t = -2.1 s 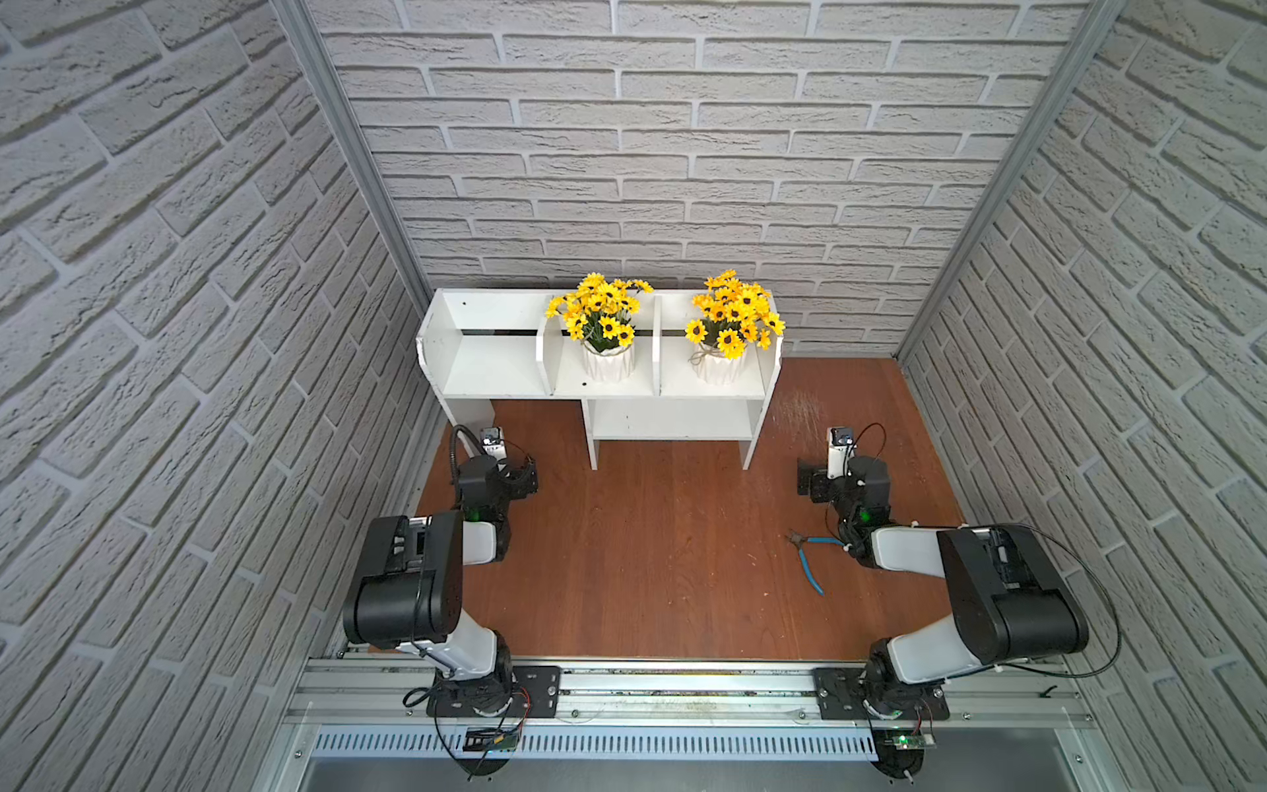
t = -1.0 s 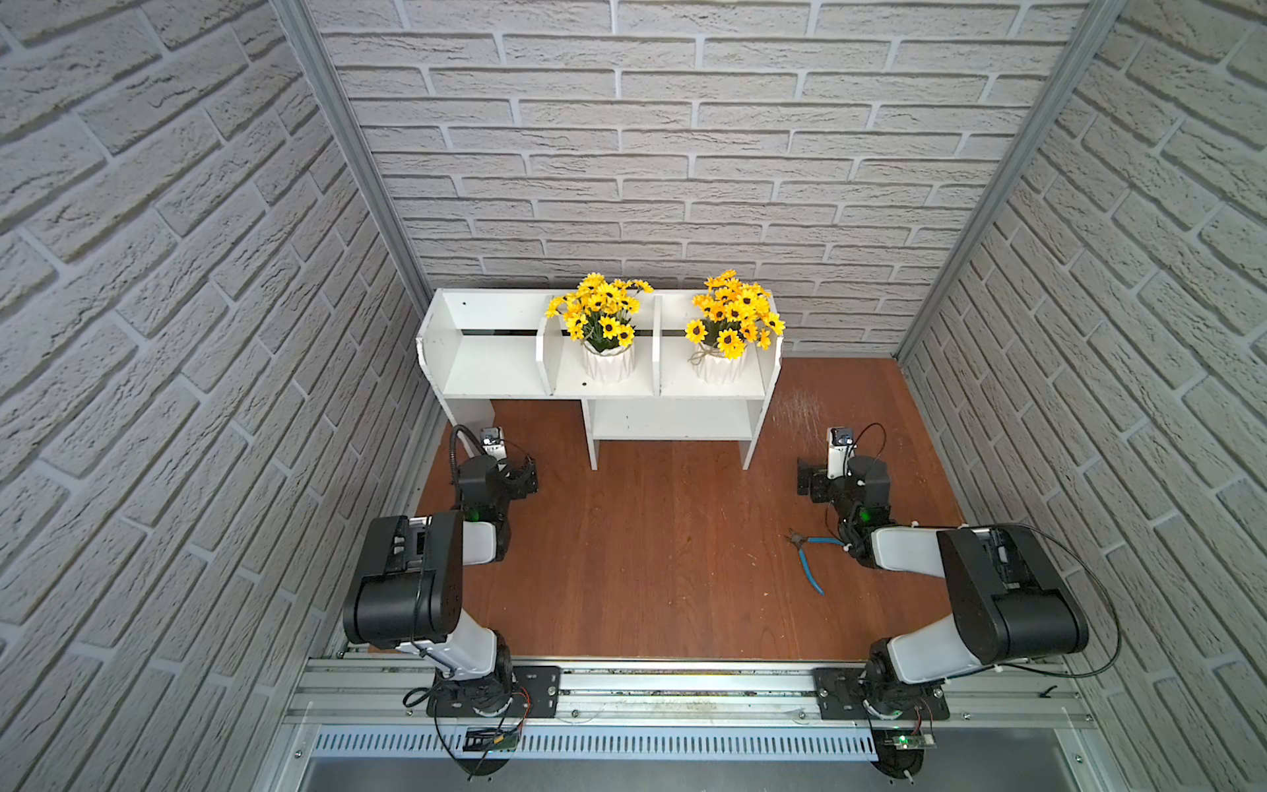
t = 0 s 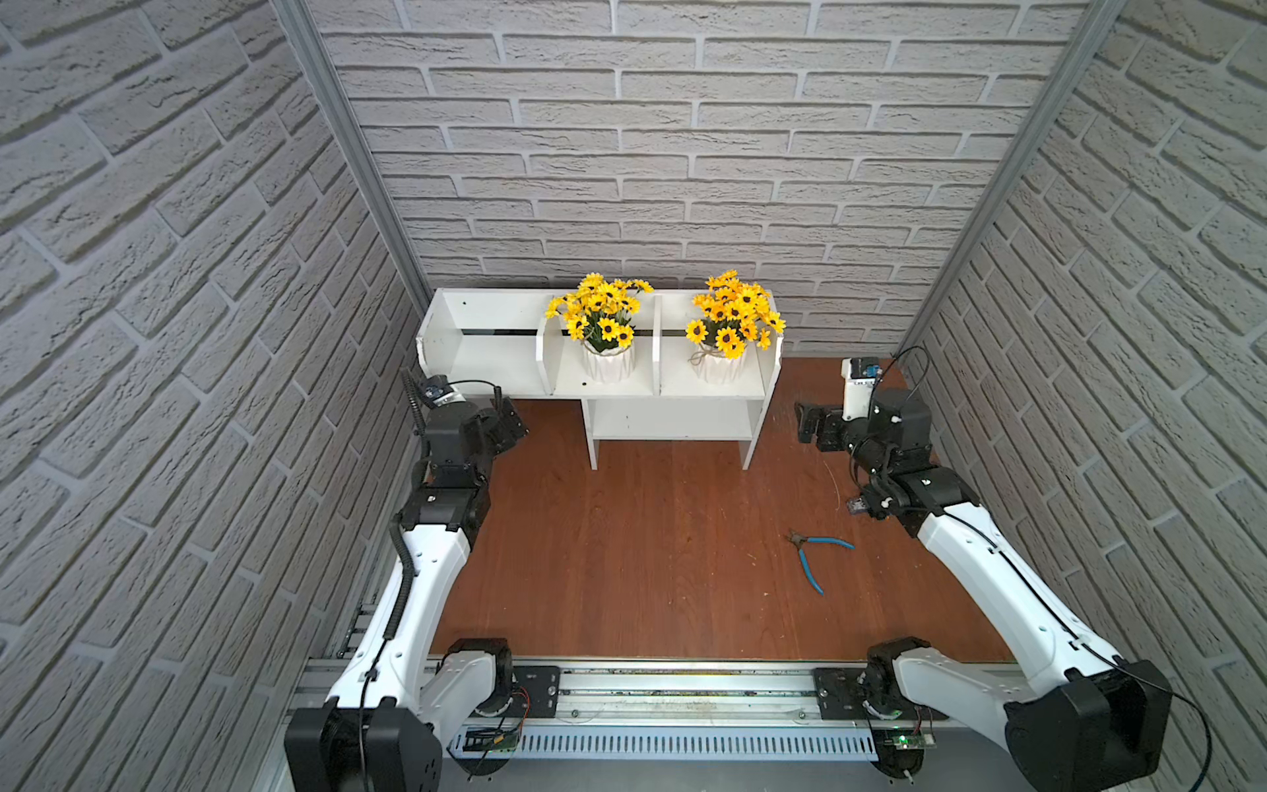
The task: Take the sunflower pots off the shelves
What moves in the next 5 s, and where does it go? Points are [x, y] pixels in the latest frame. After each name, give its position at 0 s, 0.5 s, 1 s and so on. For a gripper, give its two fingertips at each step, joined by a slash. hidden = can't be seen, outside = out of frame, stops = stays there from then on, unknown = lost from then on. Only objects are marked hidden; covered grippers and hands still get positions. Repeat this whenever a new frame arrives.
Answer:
robot's left gripper: [461, 425]/[509, 400] [510, 411]/[570, 404] [578, 385]/[635, 392] [582, 366]/[637, 371] [576, 356]/[630, 356] [585, 357]/[637, 357] [585, 350]/[635, 350] [585, 349]/[635, 350] [587, 349]/[636, 351] [582, 343]/[634, 347] [570, 344]/[628, 353]
robot's right gripper: [797, 402]/[848, 400] [785, 416]/[836, 410] [785, 417]/[835, 411] [781, 418]/[831, 411] [777, 420]/[826, 413] [773, 423]/[822, 416] stops

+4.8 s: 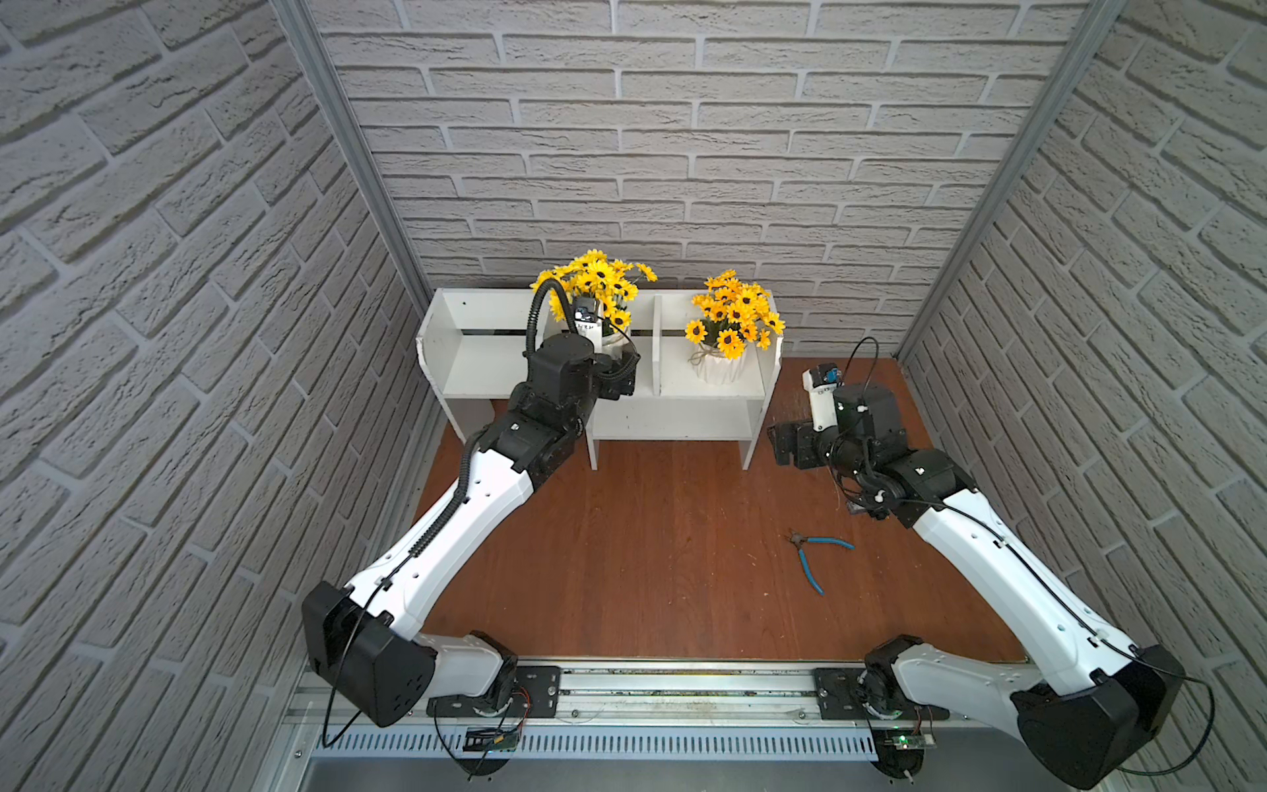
yellow sunflower pot: [598, 307] [590, 343] [626, 426] [631, 457] [624, 463] [622, 474] [617, 481] [614, 484] [609, 488] [618, 485] [608, 493]
robot's left gripper: [575, 339]/[630, 346] [570, 374]/[626, 390] [601, 446]/[646, 469] [601, 471]/[647, 491] [595, 479]/[640, 494] [597, 494]/[641, 506] [593, 501]/[638, 507] [593, 505]/[639, 507] [590, 506]/[637, 507] [607, 495]/[656, 493] [591, 503]/[641, 496]

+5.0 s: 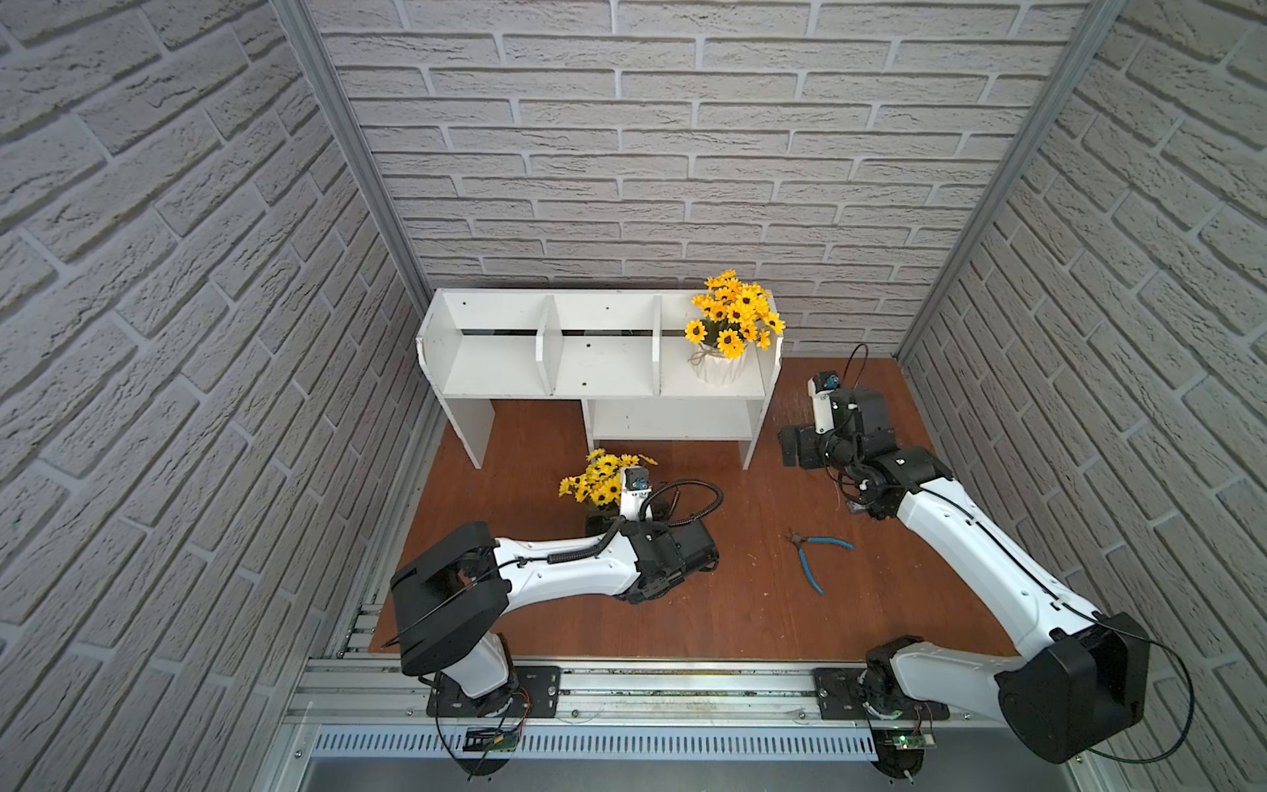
robot's left gripper: [591, 503]/[641, 496] [597, 465]/[654, 461] [606, 403]/[664, 420] [572, 374]/[622, 395] [549, 389]/[599, 401] [537, 389]/[590, 398] stops
robot's right gripper: [782, 432]/[831, 426] [780, 433]/[830, 426] [778, 432]/[827, 426] [755, 440]/[797, 426] [720, 462]/[754, 434] [693, 422]/[739, 396] [678, 382]/[728, 363] [692, 361]/[744, 352] [682, 347]/[731, 341] [677, 346]/[725, 338] [675, 342]/[720, 334]

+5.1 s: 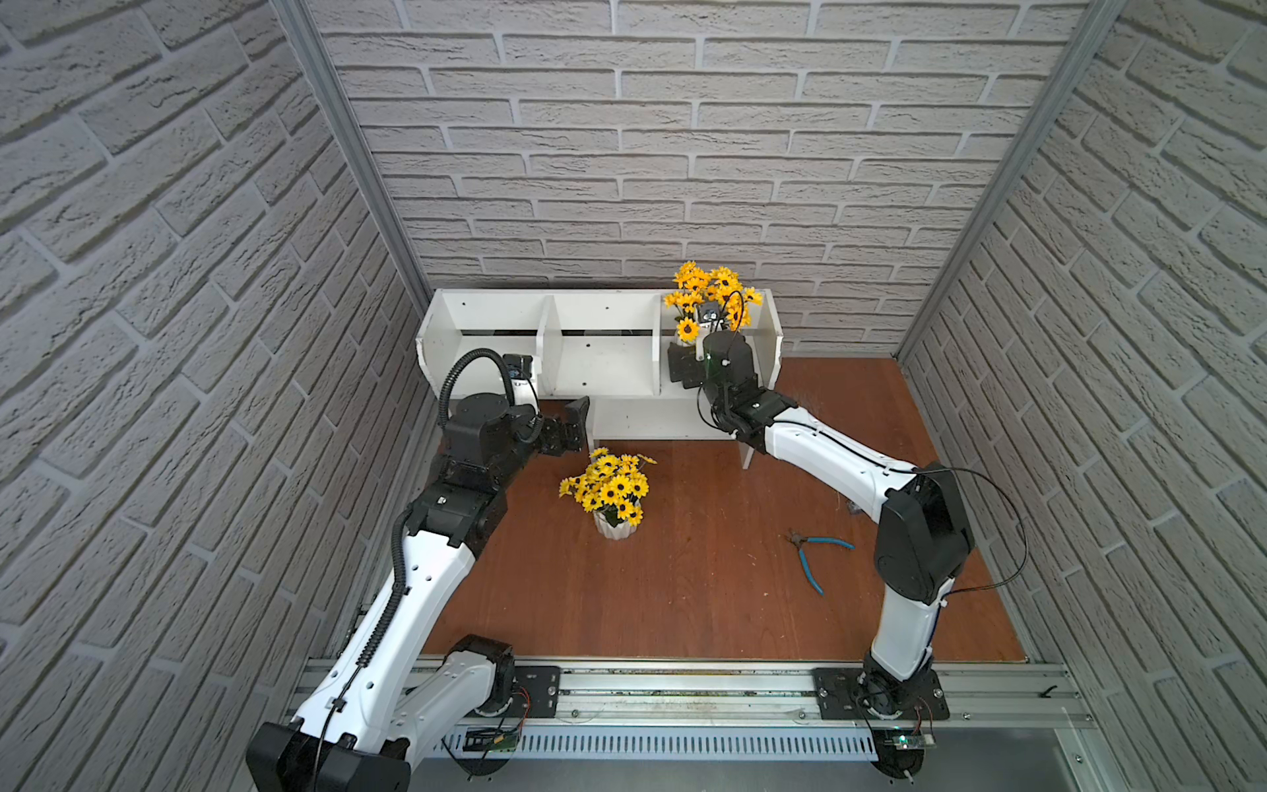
orange-yellow sunflower pot: [709, 317] [717, 331] [736, 332] [751, 375] [754, 427] [746, 459] [722, 476] [703, 492] [695, 489] [696, 491] [699, 499]
robot's right gripper: [675, 342]/[719, 334] [684, 358]/[728, 346] [696, 370]/[741, 353] [712, 424]/[752, 398] [718, 484]/[751, 453] [713, 502]/[745, 474] [692, 514]/[723, 488] [680, 531]/[709, 505] [669, 522]/[701, 496] [670, 526]/[703, 498] [677, 513]/[711, 483]

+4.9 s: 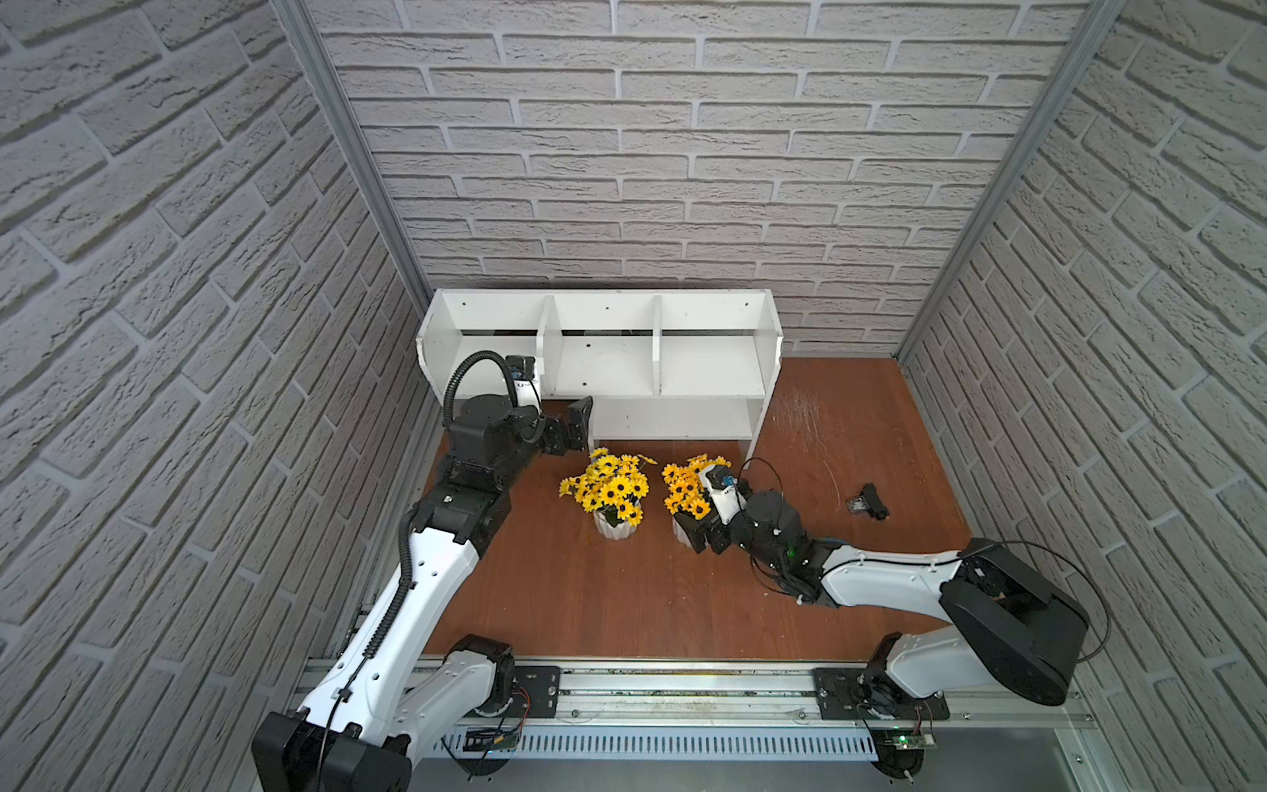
robot's left gripper: [538, 394]/[590, 401] [539, 394]/[590, 401] [517, 390]/[573, 392] [467, 411]/[530, 405] [467, 467]/[523, 458] [467, 467]/[521, 459] [472, 467]/[523, 460] [473, 471]/[522, 465] [480, 466]/[528, 462] stops
robot's right gripper: [674, 513]/[709, 483] [680, 492]/[717, 458] [691, 457]/[735, 423] [788, 411]/[845, 395] [825, 456]/[878, 458] [827, 461]/[877, 469] [824, 462]/[872, 469] [823, 452]/[870, 459] [803, 454]/[848, 452] stops

